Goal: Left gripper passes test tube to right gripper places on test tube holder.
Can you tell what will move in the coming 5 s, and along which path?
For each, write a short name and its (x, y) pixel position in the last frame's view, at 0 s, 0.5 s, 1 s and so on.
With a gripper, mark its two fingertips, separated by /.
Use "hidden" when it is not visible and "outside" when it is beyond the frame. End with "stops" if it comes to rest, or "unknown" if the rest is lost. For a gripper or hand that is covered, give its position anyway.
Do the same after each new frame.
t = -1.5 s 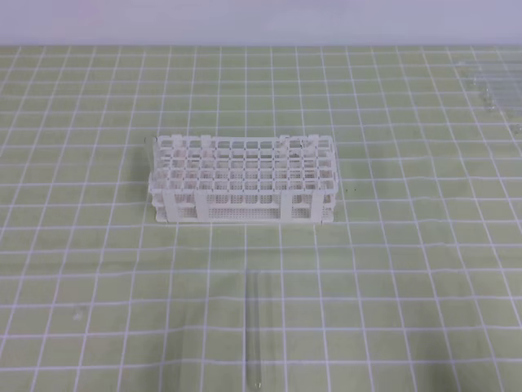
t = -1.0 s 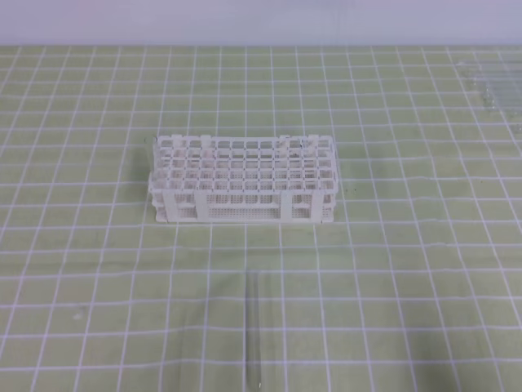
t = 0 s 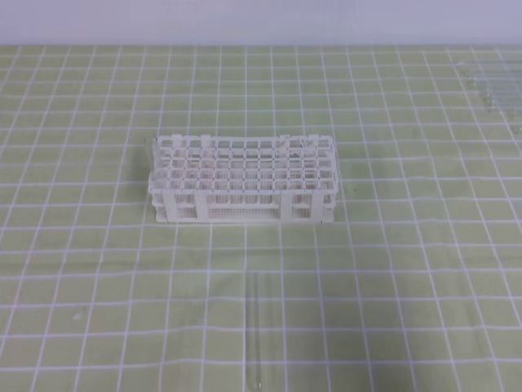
left gripper: outside outside (153, 297)/(150, 286) (240, 336)/(245, 334) (282, 344)/(293, 346) (257, 357)/(288, 362) (237, 367)/(278, 374) (237, 364)/(276, 371) (237, 360)/(274, 367) (246, 362)/(263, 365) (239, 360)/(255, 365)
right gripper: outside outside (489, 283)/(492, 268) (487, 294)/(491, 278) stops

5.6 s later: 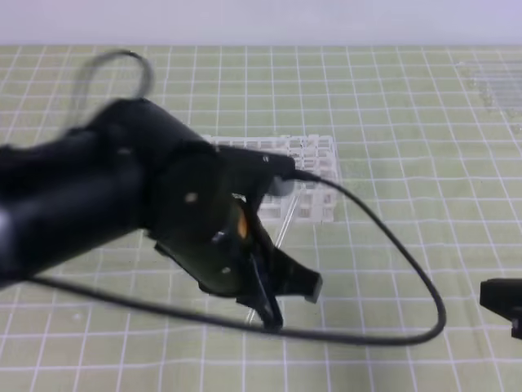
clear glass test tube: (274, 256) (232, 237) (175, 271) (215, 256) (265, 253) (271, 256) (269, 254) (267, 248) (265, 244) (265, 248) (264, 255)
left gripper: (266, 323)/(278, 324) (231, 309)/(223, 296) (193, 329)/(176, 313) (238, 311)/(220, 293) (282, 307)/(264, 289) (285, 310)/(268, 293) (284, 309)/(266, 291) (281, 302)/(264, 285) (279, 300)/(262, 283) (280, 302)/(262, 286) (280, 304)/(263, 288)
right gripper: (480, 300)/(484, 283) (458, 257)/(462, 242) (386, 228)/(390, 211) (367, 215)/(375, 198) (341, 238)/(363, 211) (298, 253)/(344, 206) (244, 252)/(294, 201) (224, 234)/(278, 190) (215, 219)/(268, 180) (211, 216)/(255, 183) (215, 215)/(247, 190)

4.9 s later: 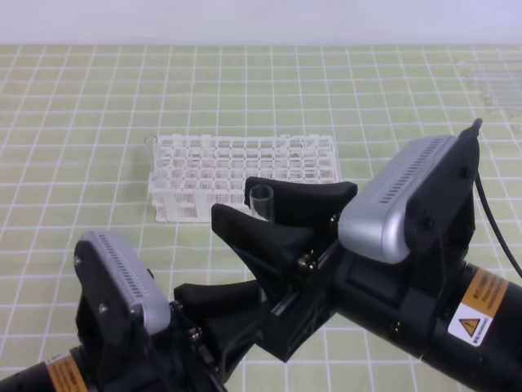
clear glass test tube: (264, 253) (262, 263) (247, 276) (264, 267) (281, 258) (299, 249) (314, 224) (330, 199) (315, 145) (225, 117) (191, 123)
left gripper: (280, 303)/(262, 287) (281, 308)/(266, 292) (276, 314)/(254, 287) (217, 340)/(200, 319) (158, 366)/(146, 350) (99, 390)/(92, 381) stops
right gripper: (213, 216)/(248, 189) (221, 215)/(244, 197) (211, 227)/(232, 211) (230, 214)/(251, 198) (249, 201)/(270, 185) (268, 189)/(289, 171) (292, 166)/(313, 152) (317, 143)/(338, 132) (298, 88)/(319, 78) (203, 61)/(221, 52) (166, 69)/(184, 61)

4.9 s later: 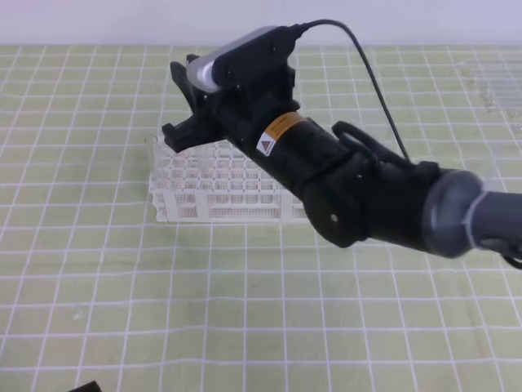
clear glass test tube: (196, 122) (170, 131) (167, 139) (166, 145) (166, 149) (166, 154) (166, 159) (172, 173) stops
right gripper: (172, 68)/(189, 60) (144, 74)/(161, 65) (141, 84)/(158, 76) (140, 92)/(156, 84) (140, 96)/(156, 88) (140, 101)/(156, 93) (138, 108)/(160, 97) (136, 107)/(167, 96) (226, 128)/(247, 114) (353, 174)/(364, 156) (518, 278)/(520, 265)

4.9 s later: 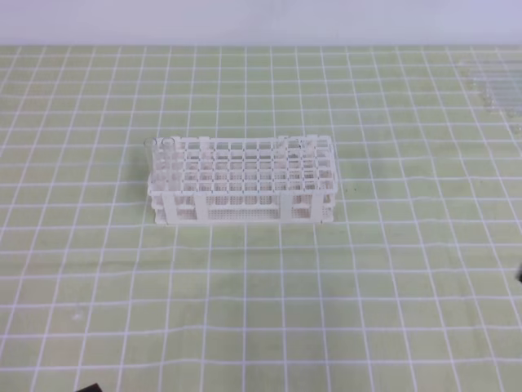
left gripper: (103, 390)/(96, 385) (103, 390)/(96, 385) (103, 390)/(96, 385) (103, 390)/(96, 385) (103, 390)/(96, 385) (103, 390)/(96, 385) (103, 390)/(96, 385) (47, 345)/(38, 335) outside outside outside

